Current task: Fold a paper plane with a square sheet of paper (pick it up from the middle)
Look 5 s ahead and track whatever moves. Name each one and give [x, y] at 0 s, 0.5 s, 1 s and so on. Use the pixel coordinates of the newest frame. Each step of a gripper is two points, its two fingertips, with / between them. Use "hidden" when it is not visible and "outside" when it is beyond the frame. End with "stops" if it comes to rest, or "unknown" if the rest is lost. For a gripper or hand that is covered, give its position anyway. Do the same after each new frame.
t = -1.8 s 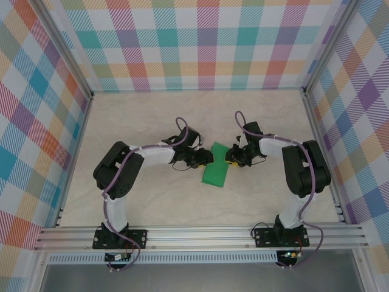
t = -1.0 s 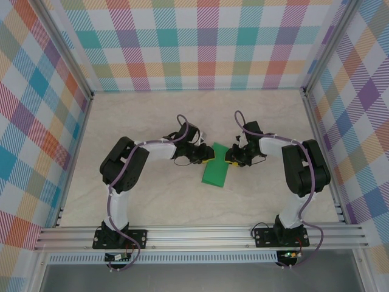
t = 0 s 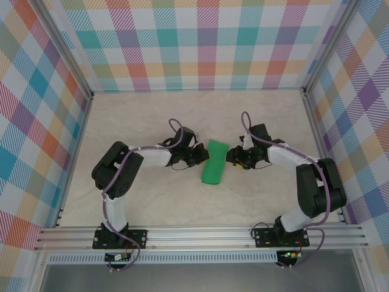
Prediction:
green folded paper: [215, 162] [215, 161] [215, 160] [216, 159] [213, 156] [210, 153] [206, 153] [206, 164] [208, 168] stops
robot's left gripper: [210, 158]/[210, 158] [209, 156]/[209, 156] [208, 157]/[210, 156] [195, 154]/[200, 151] [183, 157]/[188, 155] [180, 156]/[186, 153] [173, 152]/[179, 149] [180, 157]/[186, 154] [184, 162]/[190, 158] [193, 164]/[200, 160] [201, 165]/[207, 161]
robot's right gripper: [226, 161]/[233, 164] [219, 160]/[226, 164] [218, 162]/[221, 163] [219, 158]/[220, 159] [218, 160]/[219, 160] [214, 152]/[215, 153] [210, 150]/[211, 151] [209, 164]/[211, 165] [216, 164]/[223, 167] [216, 165]/[219, 167] [217, 170]/[221, 173]

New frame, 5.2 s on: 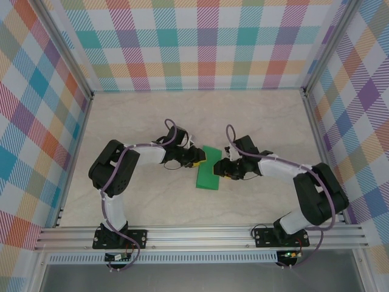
robot's left gripper: [203, 163]/[207, 160] [205, 161]/[207, 160] [205, 161]/[207, 160] [205, 162]/[207, 160] [200, 162]/[205, 159] [195, 158]/[202, 154] [200, 164]/[205, 162] [202, 167]/[206, 165] [203, 168]/[207, 166] [197, 169]/[203, 167] [200, 167]/[207, 164]
robot's right gripper: [213, 173]/[221, 175] [201, 187]/[214, 181] [194, 188]/[206, 179] [202, 182]/[207, 179] [207, 177]/[208, 176] [211, 174]/[212, 174] [215, 172]/[216, 172] [216, 171]/[218, 171] [217, 169]/[218, 169] [217, 167]/[221, 167] [216, 176]/[224, 176]

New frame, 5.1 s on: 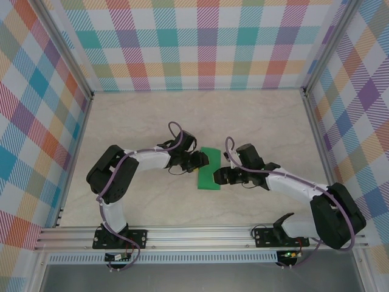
robot's left gripper: [200, 167]/[207, 164] [204, 164]/[207, 162] [203, 165]/[208, 162] [204, 165]/[208, 162] [204, 165]/[208, 163] [202, 165]/[207, 163] [194, 159]/[202, 155] [191, 163]/[198, 160] [194, 161]/[202, 157] [197, 161]/[205, 157] [194, 164]/[201, 161]
robot's right gripper: [214, 178]/[223, 177] [204, 190]/[215, 183] [198, 192]/[210, 182] [197, 193]/[209, 182] [202, 185]/[208, 180] [207, 181]/[208, 181] [209, 180]/[210, 180] [210, 178]/[211, 178] [213, 179]/[214, 179] [211, 177]/[216, 177] [216, 160]/[218, 161]

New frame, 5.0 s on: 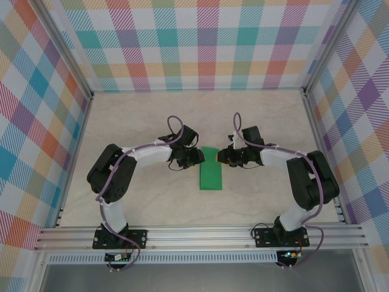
robot's left gripper: [194, 164]/[201, 161] [195, 165]/[202, 162] [199, 164]/[207, 160] [197, 165]/[206, 161] [199, 166]/[208, 162] [200, 166]/[209, 162] [204, 164]/[208, 162] stops
robot's right gripper: [216, 160]/[218, 161] [215, 160]/[216, 161] [216, 156]/[218, 157] [220, 164]/[223, 166] [218, 171]/[221, 172] [218, 172]/[221, 174] [218, 172]/[222, 174] [206, 182]/[218, 177] [203, 193]/[214, 183] [203, 187]/[211, 180] [208, 181]/[209, 180]

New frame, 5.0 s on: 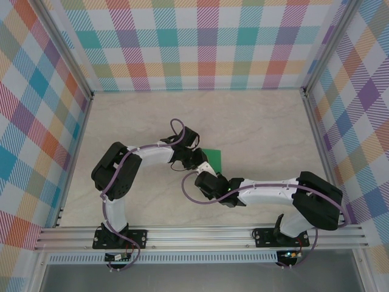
robot's left gripper: [203, 165]/[206, 163] [193, 159]/[202, 155] [192, 163]/[199, 159] [197, 164]/[204, 162] [201, 167]/[208, 165] [204, 168]/[210, 166] stops
robot's right gripper: [208, 181]/[209, 180] [211, 178]/[212, 178] [214, 176]/[215, 176] [216, 173]/[217, 173] [217, 173]/[218, 173] stops

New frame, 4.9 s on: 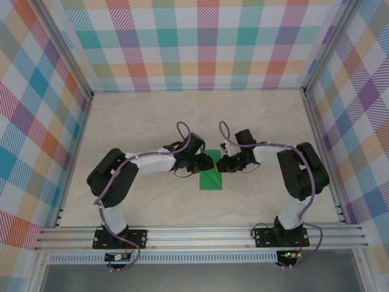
robot's right gripper: [216, 170]/[217, 170] [217, 170]/[218, 170] [216, 168]/[217, 168] [219, 166]/[224, 166] [216, 172]/[220, 173] stops

